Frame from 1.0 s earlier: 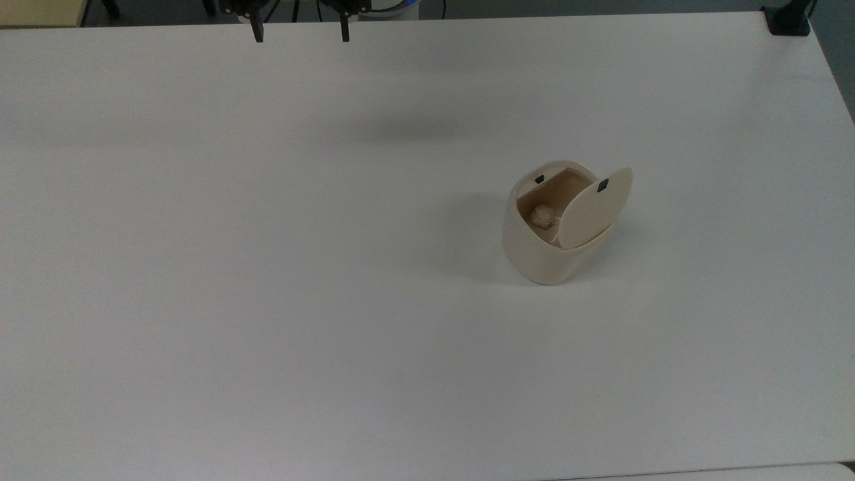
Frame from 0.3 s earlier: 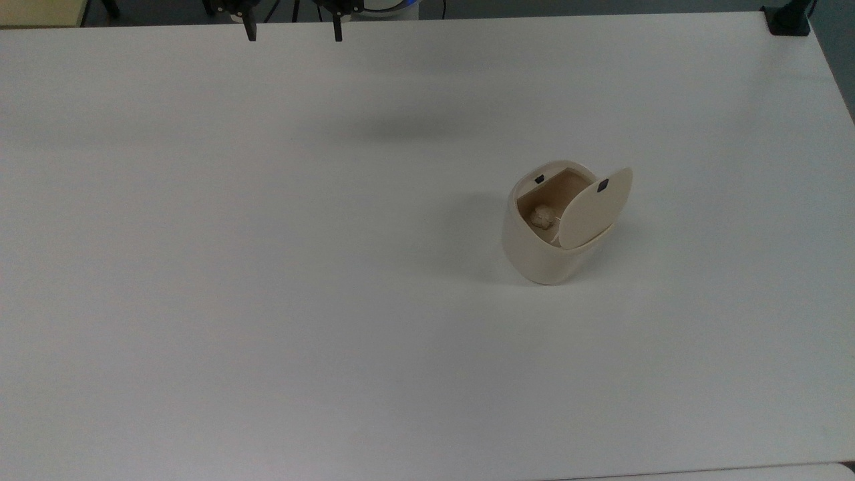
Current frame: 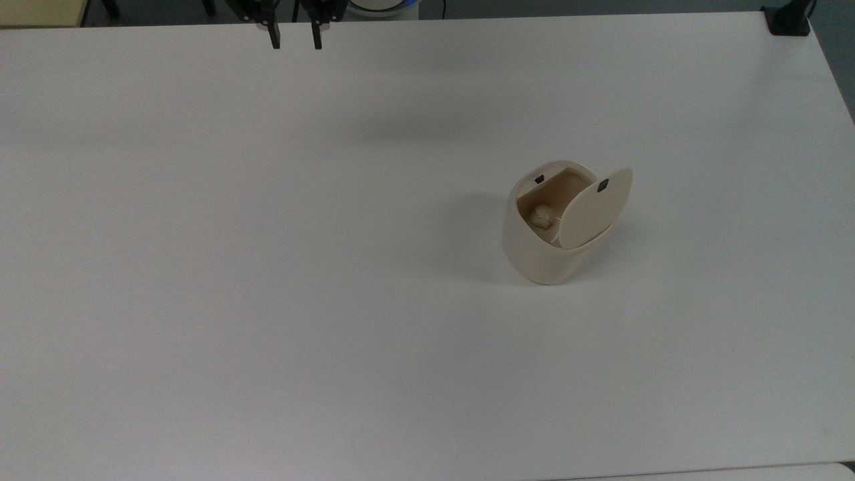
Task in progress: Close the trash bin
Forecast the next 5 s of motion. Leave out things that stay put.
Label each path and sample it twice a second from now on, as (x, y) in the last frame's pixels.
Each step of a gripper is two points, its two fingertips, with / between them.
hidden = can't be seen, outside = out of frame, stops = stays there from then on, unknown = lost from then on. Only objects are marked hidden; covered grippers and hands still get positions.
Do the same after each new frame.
beige trash bin lid: (594, 210) (594, 210) (594, 210) (594, 210) (594, 210) (591, 206) (575, 201) (565, 204) stops
gripper: (278, 45)/(318, 46) (306, 59)/(307, 59) (435, 121)/(436, 121) (554, 168)/(555, 168) (608, 207)/(609, 207) (591, 201)/(592, 201) (554, 190)/(554, 190) (545, 200)/(545, 200) (544, 203)/(545, 202) (448, 142)/(449, 142) (322, 90)/(322, 90)

